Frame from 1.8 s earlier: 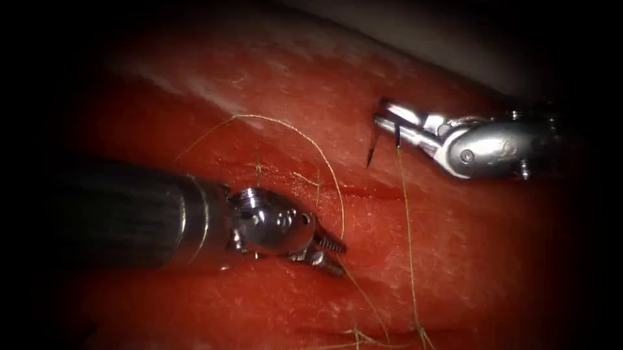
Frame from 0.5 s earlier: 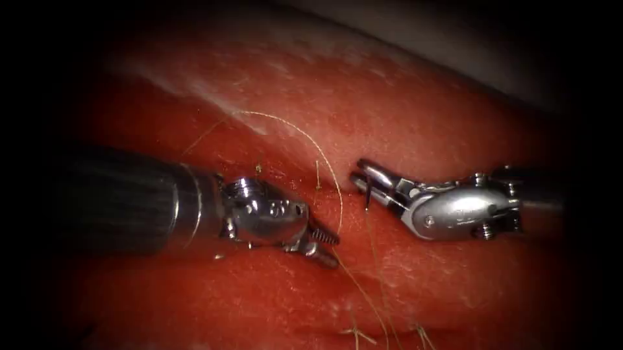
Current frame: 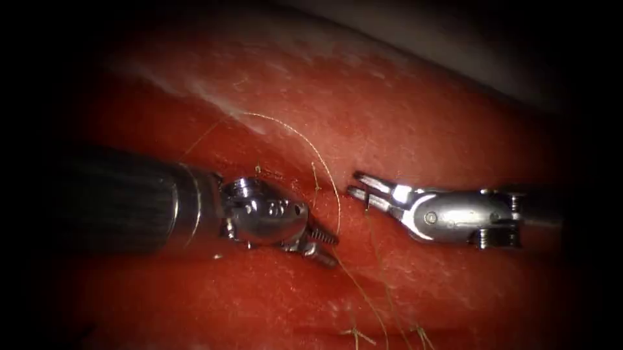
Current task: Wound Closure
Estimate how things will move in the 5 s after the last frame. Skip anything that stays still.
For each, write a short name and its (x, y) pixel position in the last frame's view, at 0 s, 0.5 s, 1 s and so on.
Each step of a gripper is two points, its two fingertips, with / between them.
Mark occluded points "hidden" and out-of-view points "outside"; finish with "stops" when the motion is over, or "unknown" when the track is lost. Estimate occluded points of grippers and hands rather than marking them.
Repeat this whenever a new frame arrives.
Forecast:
curved suture needle: (362, 197) (370, 178) (375, 163) (378, 151) (378, 137) (377, 127) (376, 117) (375, 109) (376, 113) (373, 132) (369, 163)
yellow suture thread: (335, 228) (337, 227) (338, 229) (338, 231) (335, 230) (330, 224) (325, 219) (320, 212) (315, 208) (315, 214) (316, 223)
right gripper: (354, 175)/(348, 190) (362, 153)/(355, 169) (366, 137)/(359, 152) (368, 124)/(362, 140) (370, 115)/(365, 129) (368, 104)/(363, 118) (366, 94)/(362, 106) (364, 85)/(361, 96) (363, 90)/(361, 101) (358, 113)/(356, 123) (350, 139)/(352, 158)

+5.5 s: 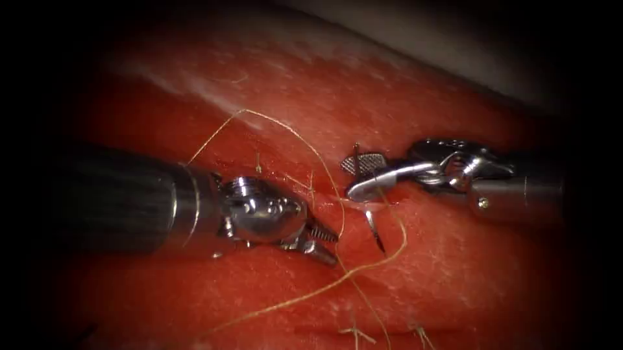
curved suture needle: (365, 196) (367, 188) (367, 181) (369, 176) (368, 178) (369, 177) (367, 164) (384, 187) (410, 199) (409, 70) (389, 89)
yellow suture thread: (317, 231) (324, 234) (327, 232) (318, 221) (307, 219) (308, 222) (299, 212) (309, 225) (315, 242) (318, 200) (306, 213)
left gripper: (338, 238)/(336, 262) (355, 212)/(356, 240) (365, 188)/(365, 220) (377, 200)/(369, 237) (387, 204)/(367, 247) (386, 198)/(365, 239) (374, 192)/(367, 209) (395, 221)/(392, 235) (425, 235)/(422, 254) (421, 106)/(419, 130) (396, 129)/(393, 150)
right gripper: (342, 164)/(349, 195) (360, 151)/(366, 182) (373, 140)/(378, 172) (387, 125)/(392, 159) (394, 124)/(397, 158) (394, 126)/(397, 160) (397, 125)/(398, 159) (400, 135)/(400, 170) (405, 149)/(407, 185) (426, 168)/(429, 209) (444, 142)/(448, 179)

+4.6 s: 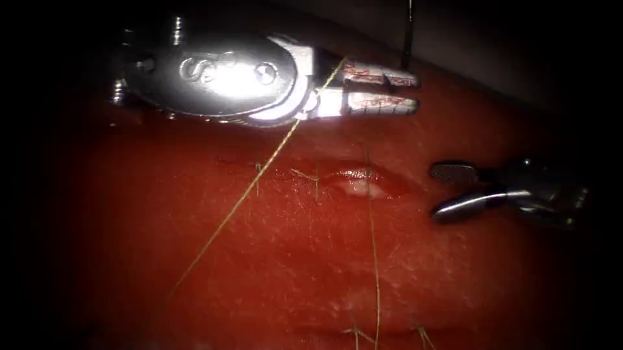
curved suture needle: (406, 44) (385, 100) (393, 149) (399, 160) (410, 164) (419, 165) (408, 180) (399, 187) (396, 185) (389, 175) (380, 162)
yellow suture thread: (321, 190) (302, 219) (313, 224) (323, 224) (332, 221) (330, 229) (329, 234) stops
left gripper: (419, 81)/(417, 105) (390, 141)/(387, 161) (395, 199)/(392, 216) (402, 209)/(398, 226) (407, 195)/(404, 233) (402, 194)/(397, 255) (364, 186)/(360, 225) (346, 191)/(344, 206) (354, 204)/(352, 211) (356, 196)/(352, 203) (350, 197)/(346, 206)
right gripper: (430, 171)/(433, 214) (447, 134)/(452, 170) (415, 130)/(421, 153) (398, 133)/(393, 150) (395, 131)/(386, 142) (403, 124)/(398, 135) (390, 130)/(387, 143) (381, 132)/(378, 148) (378, 131)/(375, 147) (373, 123)/(369, 139) (367, 110)/(363, 126)

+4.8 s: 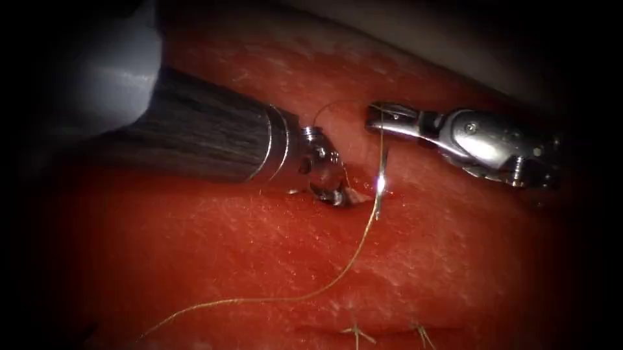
curved suture needle: (384, 160) (375, 164) (366, 167) (359, 170) (358, 173) (359, 176) (356, 180) (353, 185) (354, 192) (354, 213) (355, 205)
yellow suture thread: (333, 233) (334, 237) (335, 240) (337, 243) (341, 245) (341, 245) (341, 244) (341, 243) (341, 243) (344, 243) (334, 234)
left gripper: (350, 194)/(347, 203) (349, 202)/(346, 210) (348, 209)/(345, 217) (348, 221)/(345, 229) (348, 247)/(345, 255) (350, 249)/(347, 258) (347, 249)/(344, 258) (345, 251)/(342, 258) (344, 254)/(341, 262) (341, 250)/(338, 257) (340, 243)/(338, 251)
right gripper: (371, 107)/(367, 123) (362, 114)/(358, 130) (353, 122)/(348, 137) (346, 128)/(341, 143) (347, 129)/(342, 146) (343, 129)/(339, 146) (336, 134)/(333, 150) (329, 138)/(326, 154) (326, 146)/(325, 161) (329, 175)/(330, 189) (327, 166)/(329, 190)

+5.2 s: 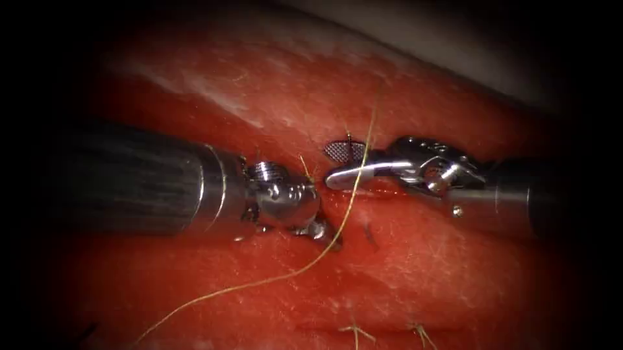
curved suture needle: (356, 192) (356, 188) (355, 183) (357, 191) (356, 201) (348, 190) (356, 96) (330, 47) (295, 11) (285, 6) (269, 15)
yellow suture thread: (326, 228) (341, 237) (355, 246) (357, 249) (356, 251) (357, 248) (358, 226) (356, 216) (348, 210) (343, 207) (329, 201)
left gripper: (342, 241)/(339, 249) (363, 224)/(362, 249) (385, 208)/(385, 250) (386, 210)/(387, 241) (379, 216)/(380, 231) (362, 201)/(360, 215) (350, 122)/(348, 143) (320, 75)/(318, 96) (283, 20)/(281, 43) (271, 10)/(268, 33) (252, 32)/(250, 54)
right gripper: (324, 150)/(327, 181) (341, 153)/(343, 185) (358, 157)/(360, 190) (377, 172)/(380, 207) (394, 191)/(399, 227) (403, 205)/(412, 243) (427, 188)/(429, 227) (421, 171)/(415, 213) (378, 175)/(367, 218) (359, 180)/(347, 215) (344, 227)/(339, 240)

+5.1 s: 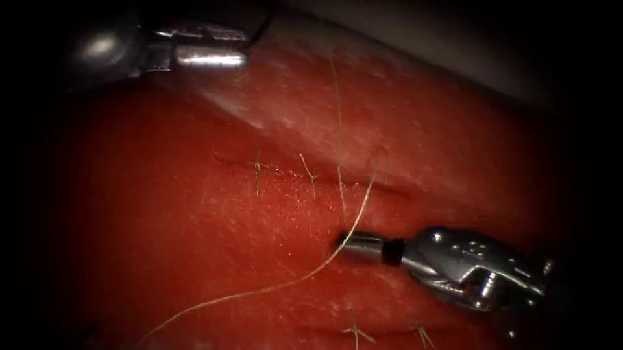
curved suture needle: (265, 17) (259, 39) (235, 39) (211, 34) (212, 32) (213, 34) hidden hidden hidden hidden hidden
yellow suture thread: (326, 199) (314, 203) (299, 194) (288, 185) (294, 194) (309, 231) (298, 222) (287, 212) (277, 203) (275, 199) (273, 194)
left gripper: (248, 38)/(245, 59) (238, 71)/(235, 93) (212, 66)/(210, 86) (189, 54)/(188, 73) (188, 54)/(187, 72) (191, 58)/(189, 77) outside outside outside outside outside
right gripper: (341, 238)/(338, 247) (321, 264)/(309, 324) (346, 235)/(335, 299) (372, 202)/(365, 250) (357, 234)/(354, 242) (353, 331)/(351, 344) (392, 297)/(391, 330) (431, 263)/(430, 316) (453, 234)/(453, 297) (408, 225)/(407, 261) (362, 217)/(360, 225)

